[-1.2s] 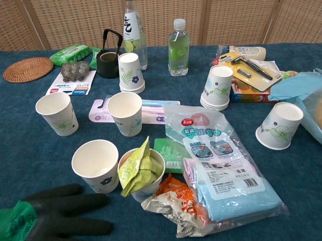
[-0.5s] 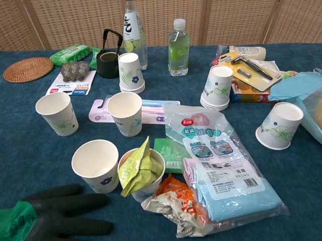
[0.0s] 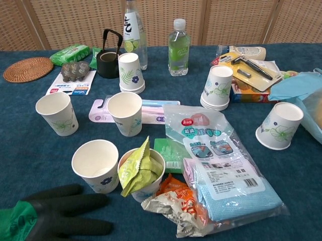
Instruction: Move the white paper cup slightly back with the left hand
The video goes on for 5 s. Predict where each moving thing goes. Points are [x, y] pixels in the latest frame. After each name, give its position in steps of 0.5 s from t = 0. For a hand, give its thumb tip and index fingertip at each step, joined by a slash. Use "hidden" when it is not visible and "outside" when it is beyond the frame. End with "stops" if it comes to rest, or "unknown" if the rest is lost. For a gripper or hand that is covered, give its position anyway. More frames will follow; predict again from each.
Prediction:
white paper cup: [57, 113] [57, 113] [57, 113] [55, 110] [37, 105] [48, 110] [69, 114] [75, 115] [75, 115] [77, 114] [63, 101]
robot hand: outside [23, 124]/[45, 79] [52, 120]/[70, 81] [58, 116]/[73, 89] [38, 114]/[61, 90] [45, 121]/[78, 95] [59, 117]/[93, 84] [50, 118]/[79, 82] [49, 125]/[73, 89] [61, 124]/[79, 96] [48, 109]/[68, 87]

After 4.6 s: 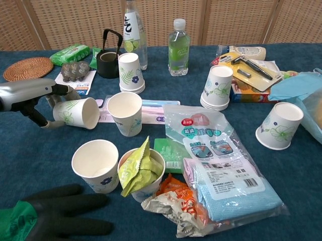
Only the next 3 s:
white paper cup: [77, 113] [58, 97] [53, 98] [52, 100] stops
robot hand: [63, 123]/[80, 99] [42, 104]/[64, 83] [38, 100]/[65, 84] [38, 93]/[71, 72] [36, 83]/[67, 45] outside outside

